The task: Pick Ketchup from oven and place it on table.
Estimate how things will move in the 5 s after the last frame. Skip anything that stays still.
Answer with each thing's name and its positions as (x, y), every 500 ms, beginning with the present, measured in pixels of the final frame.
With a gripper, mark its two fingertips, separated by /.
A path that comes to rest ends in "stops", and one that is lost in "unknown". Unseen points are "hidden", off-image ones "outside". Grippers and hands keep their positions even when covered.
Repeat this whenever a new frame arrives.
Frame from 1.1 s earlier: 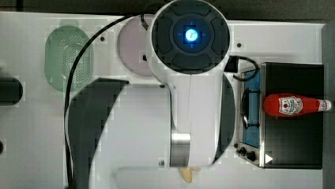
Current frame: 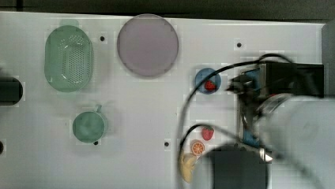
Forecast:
red ketchup bottle: (295, 105) (295, 105) (295, 105) hidden hidden hidden hidden hidden hidden (190, 90) (191, 97)
gripper: (253, 125)/(238, 90) (288, 125)/(284, 95) (301, 120)/(300, 92) (288, 114)/(289, 88) (289, 113)/(290, 95) (295, 111)/(295, 91) (300, 96)/(296, 71) (209, 77)/(194, 51) (158, 95)/(141, 79) (173, 110)/(161, 97) (176, 118)/(166, 106)

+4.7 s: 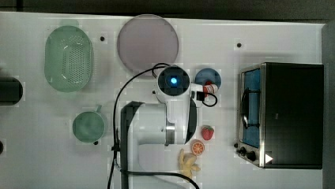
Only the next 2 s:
red ketchup bottle: (194, 94) (189, 99) (189, 104) (189, 104) hidden
gripper: (176, 110)/(166, 97) (176, 115)/(165, 103) (180, 116)/(166, 98) (183, 105)/(167, 84) (193, 98)/(170, 67)

